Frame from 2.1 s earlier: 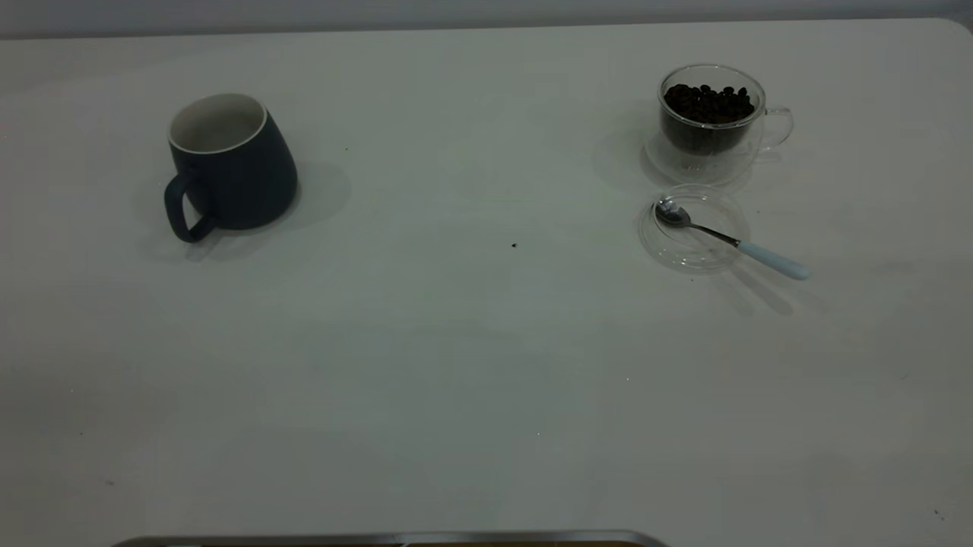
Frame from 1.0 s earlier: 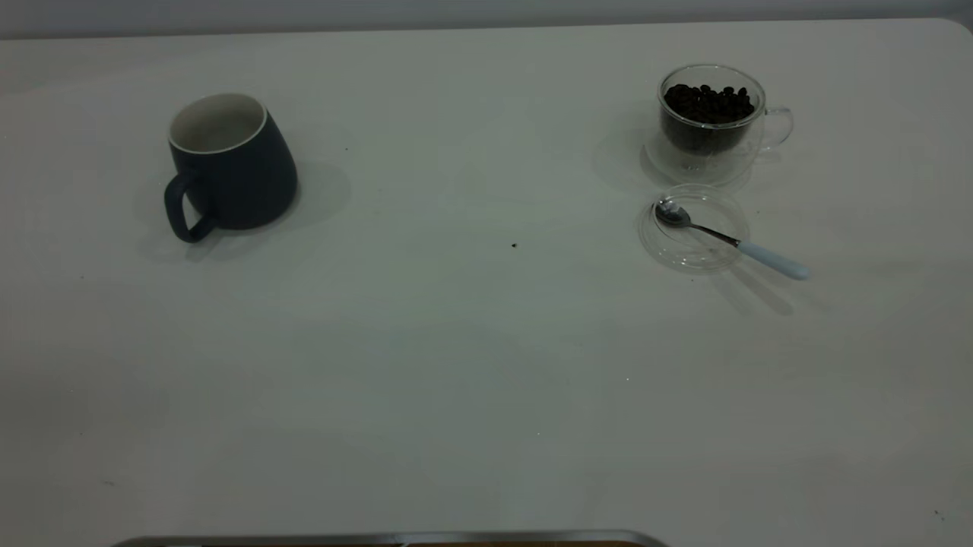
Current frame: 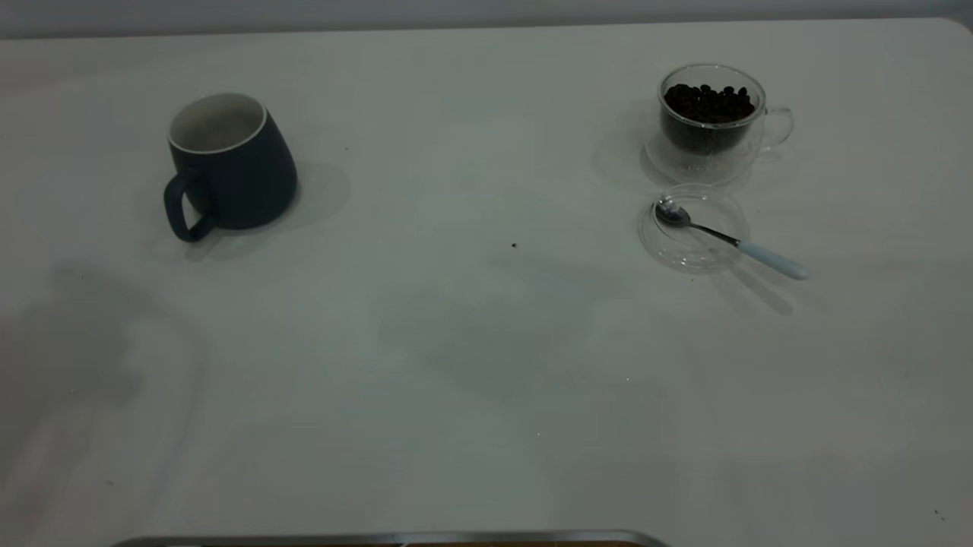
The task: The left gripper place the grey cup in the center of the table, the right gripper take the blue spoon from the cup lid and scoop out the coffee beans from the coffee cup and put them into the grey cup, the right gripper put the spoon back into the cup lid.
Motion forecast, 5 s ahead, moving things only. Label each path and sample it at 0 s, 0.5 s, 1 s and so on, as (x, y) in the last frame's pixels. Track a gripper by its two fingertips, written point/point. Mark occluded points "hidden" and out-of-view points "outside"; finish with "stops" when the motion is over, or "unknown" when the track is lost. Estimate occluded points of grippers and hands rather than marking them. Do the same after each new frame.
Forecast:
dark grey mug: (233, 166) (233, 166) (248, 168) (277, 172) (337, 177) (426, 166) (447, 161) stops
robot's left gripper: outside outside/(3, 90) (86, 145)/(87, 195) (158, 163)/(154, 213) (285, 167)/(280, 217) (385, 133)/(392, 186) outside outside outside outside outside

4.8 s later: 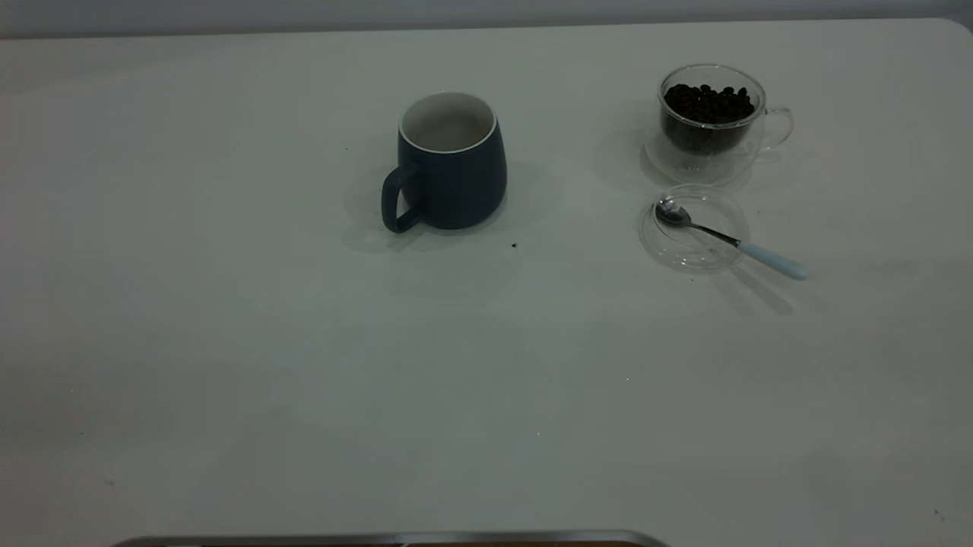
robot's right gripper: outside outside outside outside outside outside outside/(937, 13) (851, 84)/(903, 146) (840, 200)/(882, 262) (801, 230)/(834, 293) (794, 228)/(825, 291)

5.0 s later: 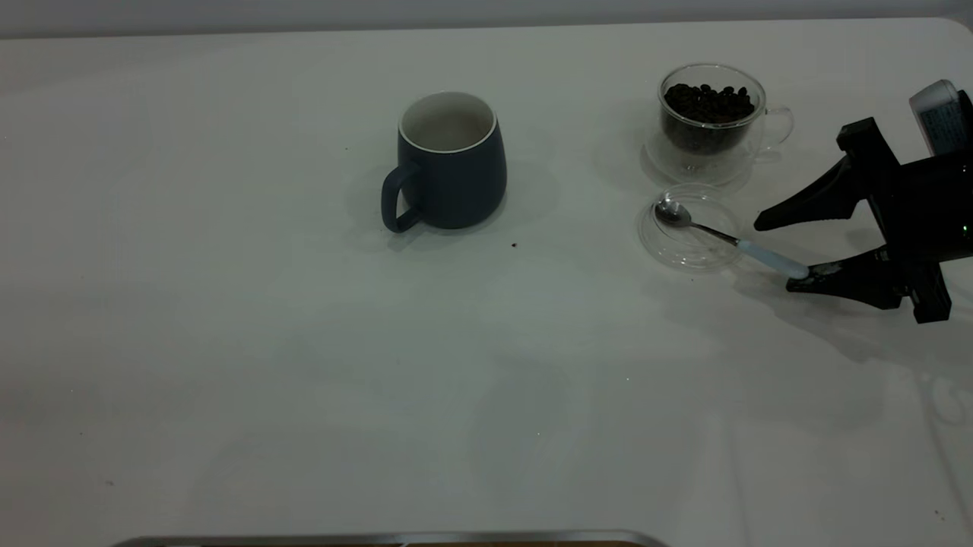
blue-handled spoon: (731, 240) (727, 233) (721, 216) (719, 212) (716, 217) (711, 220) (710, 220) (711, 210) (711, 197) (723, 167) (757, 122)
clear glass lid: (692, 226) (687, 224) (672, 220) (668, 218) (666, 217) (665, 216) stops
robot's right gripper: (794, 228)/(825, 291) (793, 225)/(823, 289) (795, 183)/(824, 242) (799, 174)/(831, 224) (782, 194)/(811, 239) (773, 205)/(798, 255) (760, 208)/(779, 263) (764, 218)/(773, 245) (780, 215)/(783, 225) (813, 180)/(816, 192) (874, 66)/(880, 75)

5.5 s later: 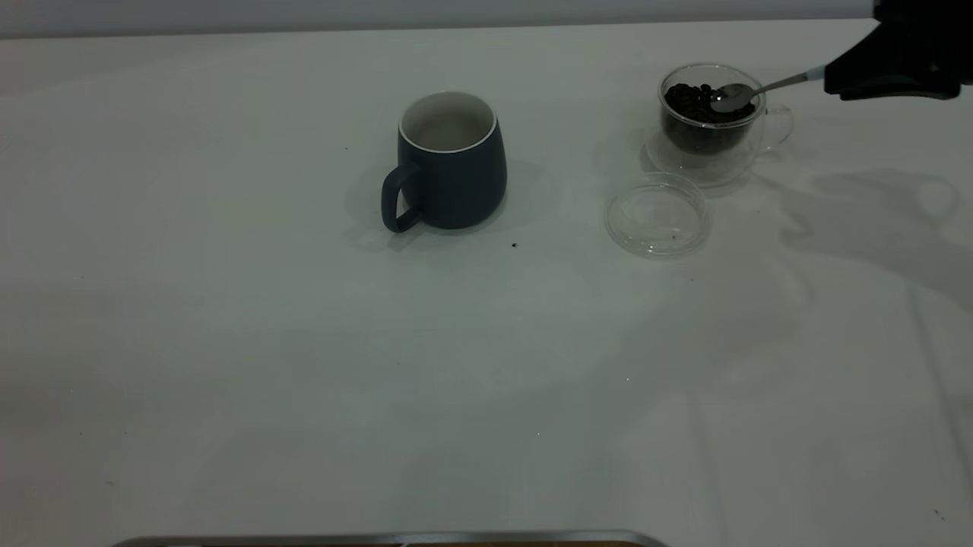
blue-handled spoon: (794, 81) (780, 84) (778, 88) (783, 91) (785, 89) (772, 89) (778, 78) (730, 69) (670, 60) (589, 64) (539, 81)
robot's right gripper: (867, 73)/(876, 77) (841, 82)/(851, 86) (829, 89)/(839, 94) (854, 79)/(862, 87) (849, 81)/(857, 90) (834, 87)/(840, 97) (858, 70)/(861, 82) (860, 59)/(860, 73) (776, 63)/(777, 76) (654, 70)/(656, 83) (580, 83)/(586, 93)

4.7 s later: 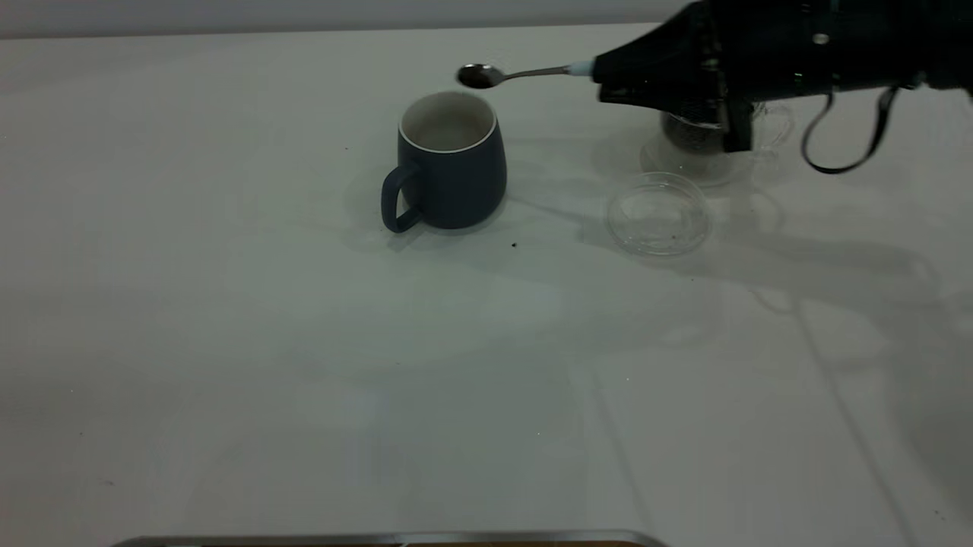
blue-handled spoon: (549, 71) (533, 86) (544, 65) (607, 104) (670, 143) (733, 182) (728, 193) (708, 197) (702, 202) (702, 209) (702, 215)
robot's right gripper: (613, 72)/(616, 84) (591, 93)/(598, 97) (605, 65)/(611, 64) (757, 31)/(764, 41) (836, 161)/(841, 173) (807, 190)/(812, 201) (797, 201)/(802, 211) (774, 208)/(779, 217) (761, 204)/(773, 227) (752, 188)/(781, 247) (765, 262)/(804, 319)

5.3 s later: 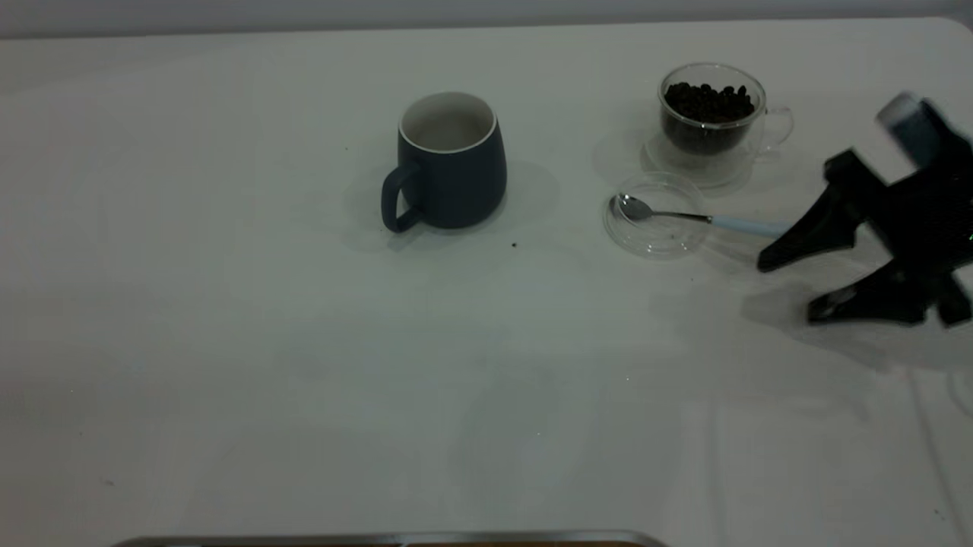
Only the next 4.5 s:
robot's right gripper: (801, 263)/(850, 318) outside outside outside outside outside outside outside outside unknown

